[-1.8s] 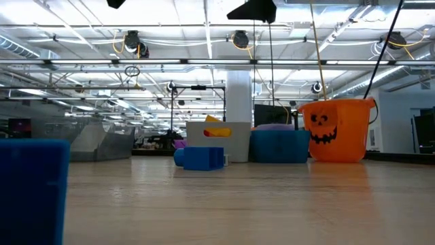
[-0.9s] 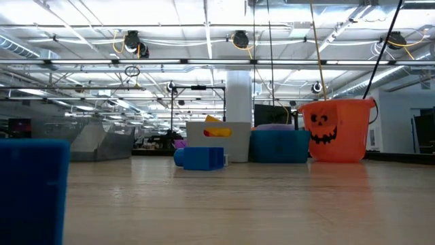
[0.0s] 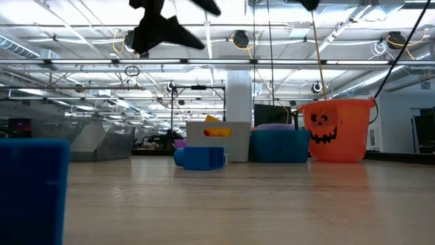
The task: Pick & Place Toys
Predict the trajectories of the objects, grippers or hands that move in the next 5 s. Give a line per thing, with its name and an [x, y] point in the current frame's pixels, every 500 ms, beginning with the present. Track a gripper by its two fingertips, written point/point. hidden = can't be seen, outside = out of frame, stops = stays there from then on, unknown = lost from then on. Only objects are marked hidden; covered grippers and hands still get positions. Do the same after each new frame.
blue toy block: [199, 158] [199, 158] [199, 158] [199, 158] [199, 158] [199, 158] [199, 158] [199, 158] [195, 158] [195, 158] [192, 146]
robot's left gripper: [208, 43]/[223, 9] [207, 62]/[225, 36] [217, 62]/[235, 36] [211, 122]/[248, 89] [215, 128]/[249, 88] [199, 133]/[234, 102] [186, 139]/[222, 119] [186, 146]/[222, 128] [177, 163]/[215, 150] [169, 167]/[206, 156] [166, 168]/[195, 160]
robot's right gripper: outside outside/[281, 5] outside outside/[283, 2] outside/[284, 4] outside/[284, 8] outside/[283, 17] outside/[282, 18] outside/[283, 20] outside/[285, 24] outside/[285, 24]

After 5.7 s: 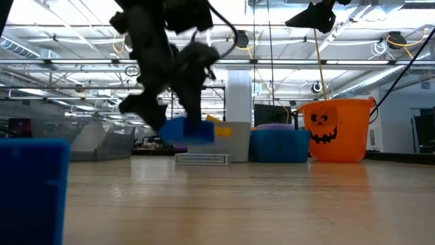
blue toy block: [187, 131] [200, 101] [211, 95] [220, 107] [225, 122] stops
robot's left gripper: [169, 147]/[196, 134] [188, 87]/[208, 70] [200, 92]/[217, 84] [215, 112]/[232, 106] [215, 117]/[238, 109] [237, 84]/[255, 64] outside outside outside outside outside
robot's right gripper: outside/[285, 24] outside/[285, 23] outside/[285, 24] [289, 4]/[290, 35] [291, 6]/[291, 37] [291, 7]/[290, 36] [291, 6]/[290, 35] [291, 6]/[290, 35] [290, 4]/[289, 34] stops

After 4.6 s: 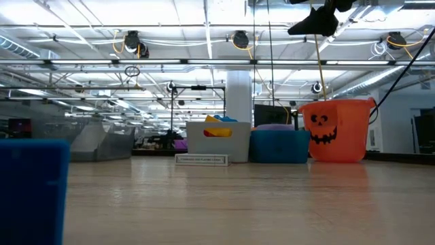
robot's left gripper: outside outside outside outside outside outside outside [165, 26]/outside [175, 46]/outside [145, 146]/outside [134, 168]/outside
robot's right gripper: [289, 2]/[288, 32] [289, 2]/[288, 32] [289, 2]/[288, 32] [289, 1]/[288, 32] outside outside outside outside outside outside outside

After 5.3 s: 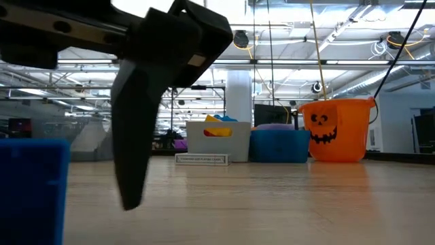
blue toy block: [31, 193] [101, 128] [171, 63] [238, 3] [245, 0] [249, 0] [263, 121] [192, 152] [150, 157] stops
robot's left gripper: [133, 194]/outside [83, 196]/outside [215, 107]/[194, 90] [240, 7]/outside outside outside outside outside [155, 67]/[155, 62] [145, 105]/[151, 93] [147, 134]/[158, 130]

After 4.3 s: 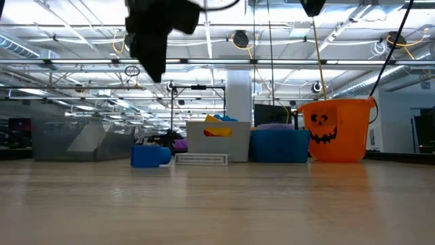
blue toy block: [150, 157] [150, 157] [150, 157] [150, 157] [159, 110] [180, 95] [203, 110] hidden hidden hidden hidden
robot's left gripper: [158, 78]/[161, 69] [143, 132]/[152, 125] [147, 144]/[157, 141] [137, 163]/[146, 163] [144, 146]/[147, 144] [181, 78]/[184, 75] [196, 116]/[201, 114] [200, 117]/[211, 111] [209, 53]/[218, 37] outside outside
robot's right gripper: outside outside outside outside outside/[253, 9] outside/[246, 20] [238, 15]/[245, 33] [237, 11]/[238, 31] outside/[238, 24] [235, 23]/[233, 48] [201, 105]/[211, 117]

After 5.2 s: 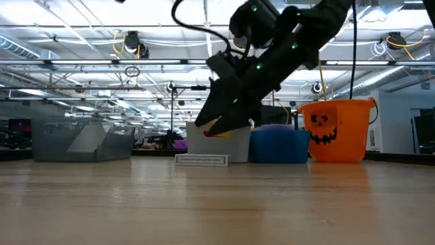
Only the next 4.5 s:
playing card box: [203, 159] [203, 160] [204, 164] [217, 166] [217, 166] [218, 166] [228, 165] [252, 165] [276, 164] [285, 163]
robot's right gripper: [197, 121]/[209, 131] [206, 147]/[219, 153] [213, 145]/[223, 157] [207, 93]/[217, 113] [217, 112]/[226, 131] [241, 142]/[249, 157] [259, 157]/[267, 162] [248, 107]/[256, 116] [245, 99]/[251, 108] [251, 96]/[254, 113]

